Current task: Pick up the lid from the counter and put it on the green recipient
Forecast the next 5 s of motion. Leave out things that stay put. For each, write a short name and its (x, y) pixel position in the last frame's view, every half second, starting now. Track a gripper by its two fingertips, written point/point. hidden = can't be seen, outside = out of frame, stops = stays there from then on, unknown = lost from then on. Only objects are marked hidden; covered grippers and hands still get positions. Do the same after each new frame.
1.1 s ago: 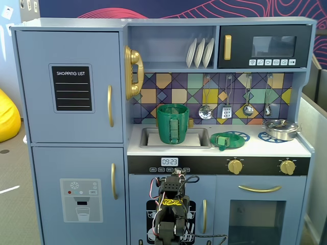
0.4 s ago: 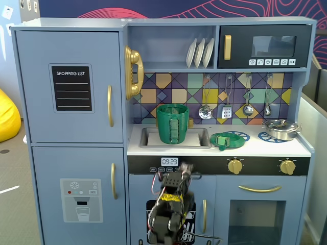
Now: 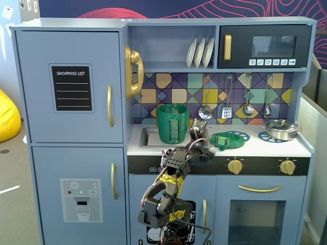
green plastic lid: (227, 141) (227, 141) (227, 138) (226, 132) (207, 104) (181, 96) (173, 100) (172, 106) (172, 109) stops
black robot gripper: (199, 143)/(208, 144) (211, 142)/(222, 144) (217, 138)/(227, 140) (217, 131)/(225, 133) (200, 105)/(208, 106) (176, 97)/(184, 97) (170, 100)/(181, 99) (170, 103)/(183, 103) (169, 111)/(183, 111) (170, 141)/(178, 141) (173, 179)/(178, 180)

